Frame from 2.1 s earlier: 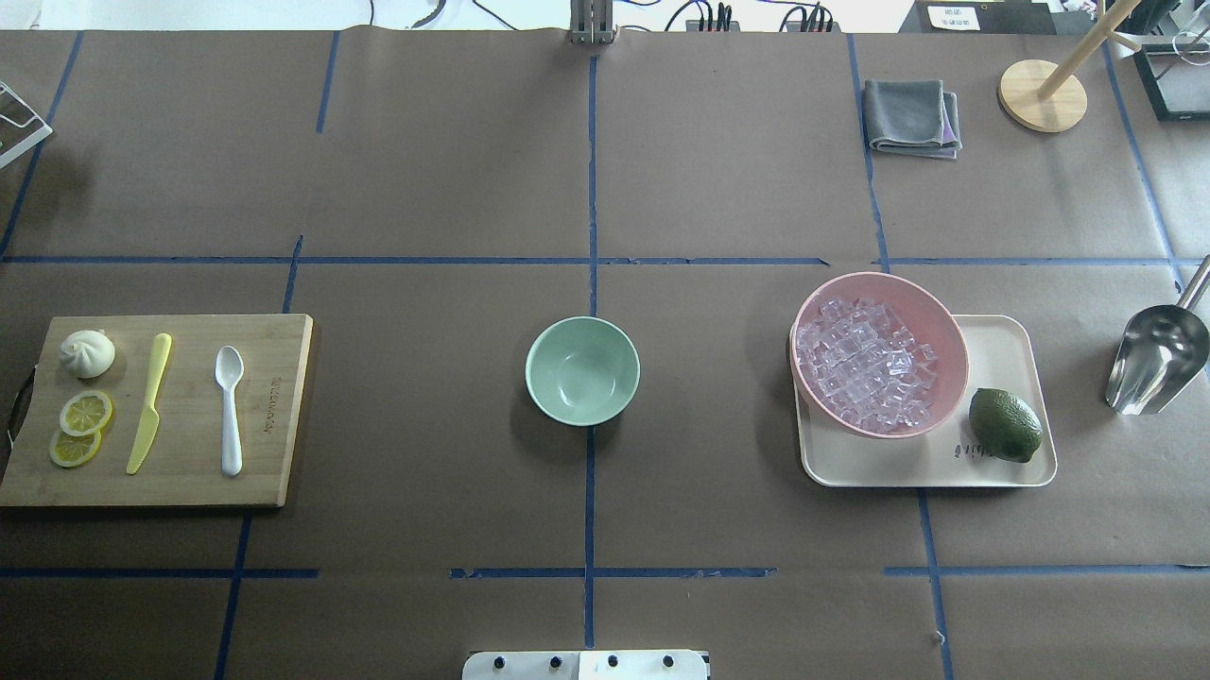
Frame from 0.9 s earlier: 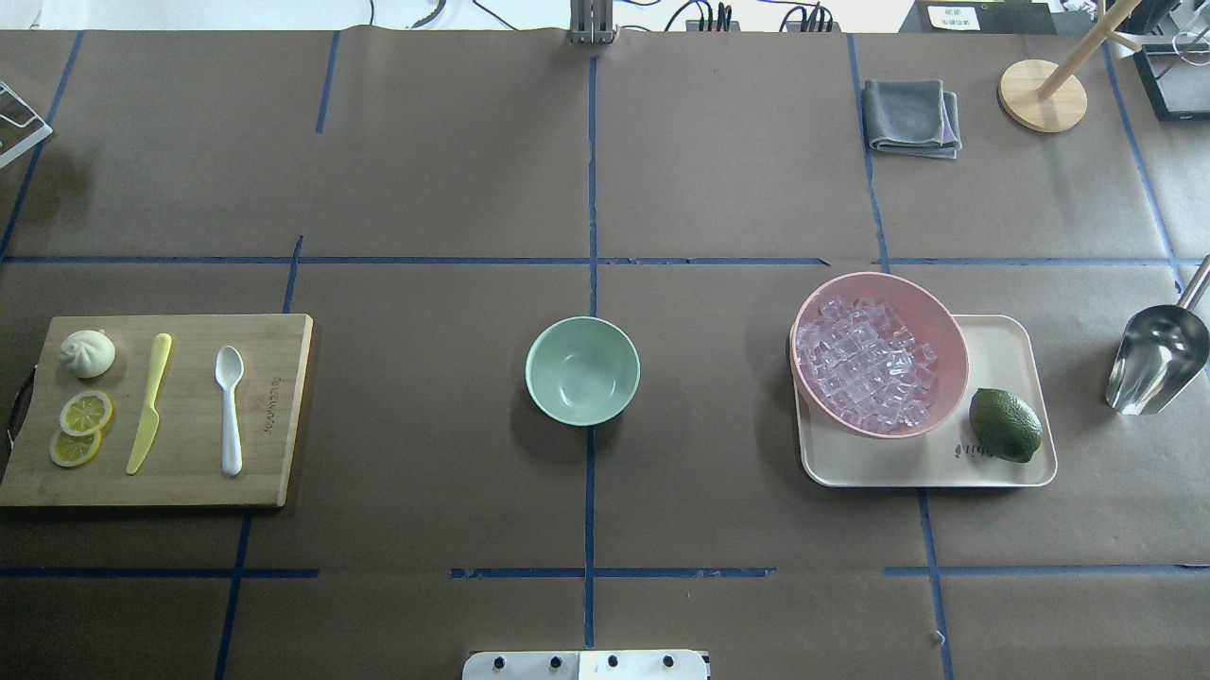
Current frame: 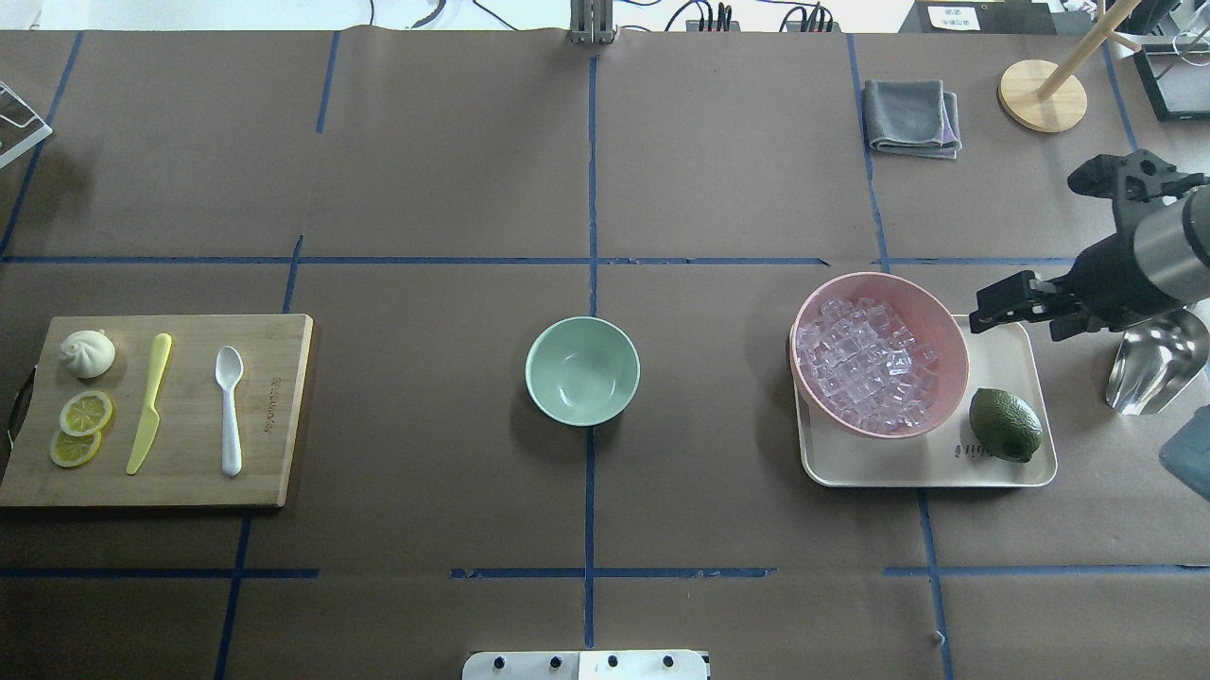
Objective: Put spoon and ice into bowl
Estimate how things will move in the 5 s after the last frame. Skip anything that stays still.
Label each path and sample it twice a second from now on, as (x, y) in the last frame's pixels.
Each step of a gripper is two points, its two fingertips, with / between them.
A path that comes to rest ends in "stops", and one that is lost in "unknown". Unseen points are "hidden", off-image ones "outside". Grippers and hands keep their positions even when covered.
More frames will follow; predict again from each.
clear ice cube: (896, 368) (896, 368) (896, 368) (896, 368) (892, 365) (876, 353) (783, 352) (652, 363) (590, 376) (574, 386) (596, 382)
robot's left gripper: outside outside outside outside outside outside outside outside (57, 344)/(125, 331) (175, 388)/(246, 368) (200, 417)/(268, 400)
robot's right gripper: (974, 326)/(1049, 333) (880, 345)/(949, 350) (870, 358)/(931, 360) (869, 364)/(916, 364) (879, 362)/(899, 362) (861, 346)/(878, 346) (784, 340)/(802, 342) (640, 360)/(658, 365) (578, 356)/(595, 362) (565, 351)/(601, 364) (618, 323)/(691, 352)

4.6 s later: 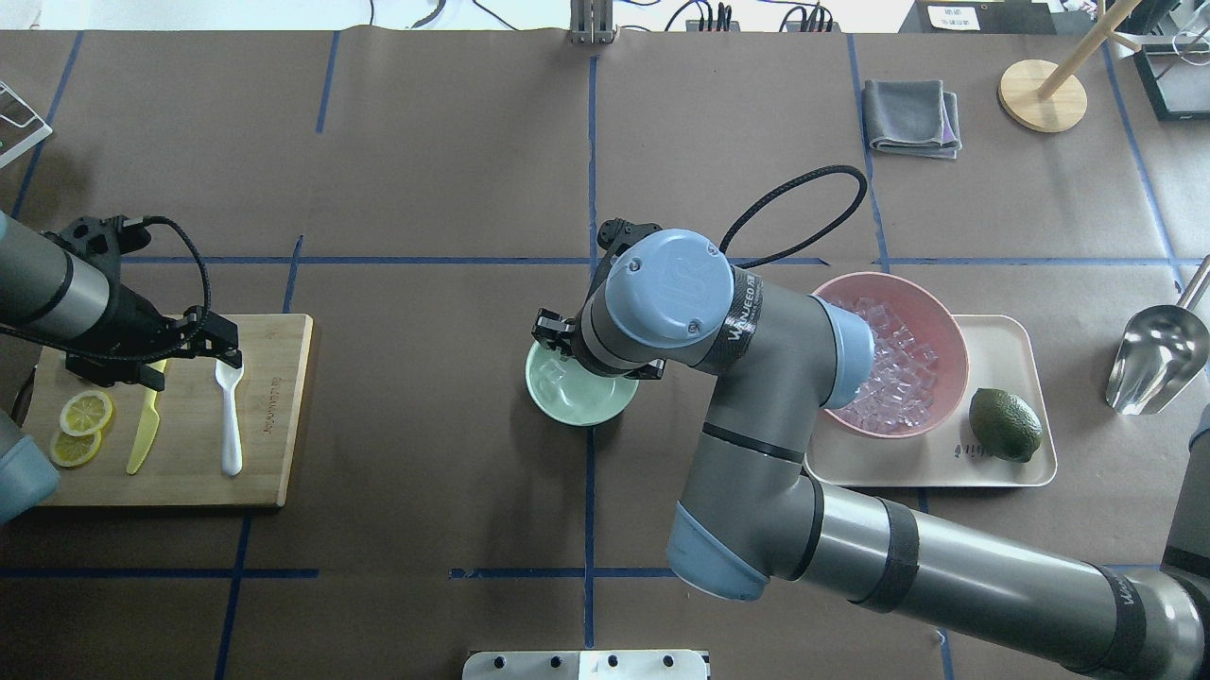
white plastic spoon: (231, 406) (231, 406) (234, 407) (272, 399) (354, 379) (444, 362) (579, 368) (581, 403) stops
clear ice cube: (575, 387) (599, 381) stops
robot's left gripper: (181, 394)/(252, 373) (202, 419)/(270, 403) (221, 423)/(256, 416) (239, 419)/(252, 416) (280, 402)/(293, 399) (469, 378)/(482, 376) (575, 383)/(588, 381) (564, 376)/(599, 371) (414, 335)/(480, 319) (209, 319)/(271, 314) outside/(30, 258)
robot's right gripper: (562, 349)/(604, 364) (640, 317)/(713, 347) (702, 305)/(776, 335) (707, 304)/(781, 334) (723, 303)/(797, 334) (811, 321)/(887, 346) (836, 327)/(912, 349) (851, 320)/(928, 344) (1000, 303)/(1078, 320) (1201, 302)/outside outside

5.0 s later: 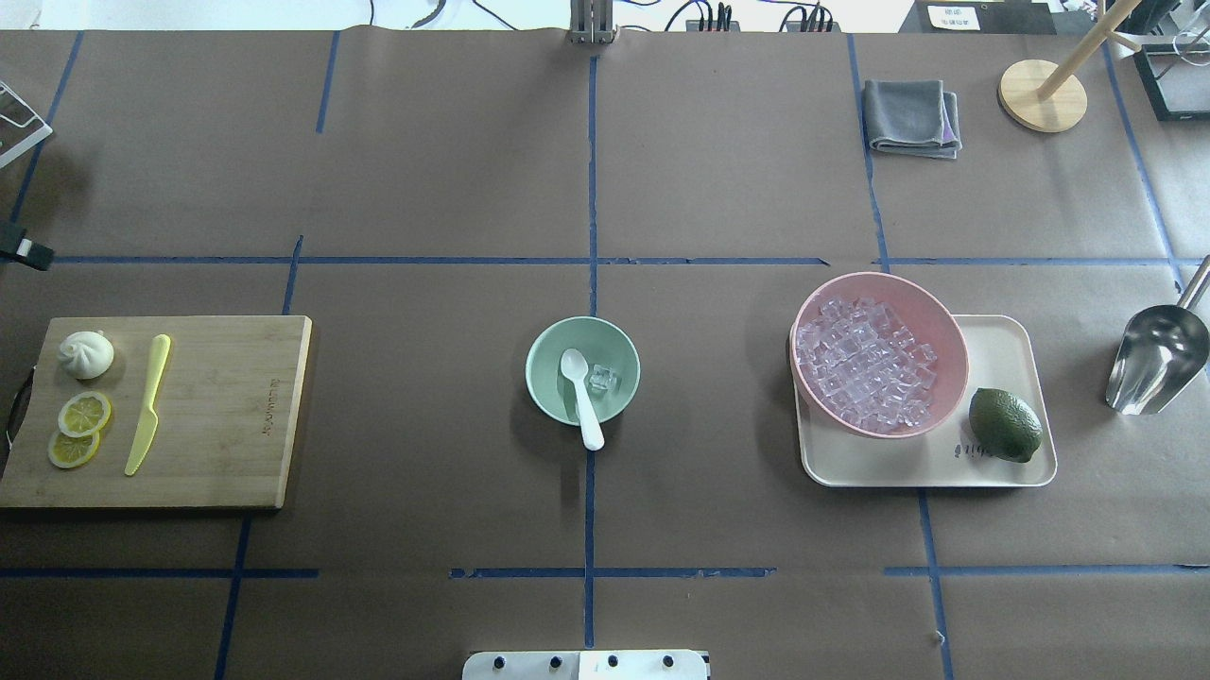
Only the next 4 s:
robot's left gripper: outside/(30, 258) outside outside outside outside outside outside stops

